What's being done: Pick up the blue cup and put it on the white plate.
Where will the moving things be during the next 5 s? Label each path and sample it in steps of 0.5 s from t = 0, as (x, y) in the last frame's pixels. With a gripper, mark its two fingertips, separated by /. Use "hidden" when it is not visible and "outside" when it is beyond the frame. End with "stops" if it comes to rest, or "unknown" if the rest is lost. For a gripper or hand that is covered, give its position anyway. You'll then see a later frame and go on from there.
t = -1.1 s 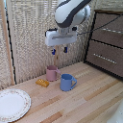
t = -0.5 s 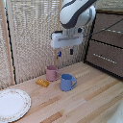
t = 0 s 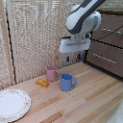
blue cup: (67, 82) (67, 82) (67, 82) (67, 82) (67, 82) (69, 84) (70, 80) (63, 71) (50, 69) (38, 67) (27, 74)
robot gripper: (68, 61)/(80, 59) (67, 68)/(79, 66) (67, 76)/(78, 73) (66, 83)/(78, 80) (65, 84)/(75, 81) (70, 83)/(75, 82) (72, 77)/(74, 77) (65, 68)/(68, 68) (54, 66)/(56, 66) (42, 64)/(44, 63) (30, 70)/(33, 70)

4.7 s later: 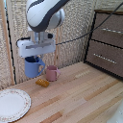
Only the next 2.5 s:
blue cup: (33, 66) (22, 79) (16, 92) (7, 94) (10, 97) (11, 100)
robot gripper: (37, 63)/(40, 62) (25, 76)/(28, 75) (19, 89)/(22, 88) (11, 91)/(14, 90) (12, 94)/(17, 92) (13, 96)/(19, 94)

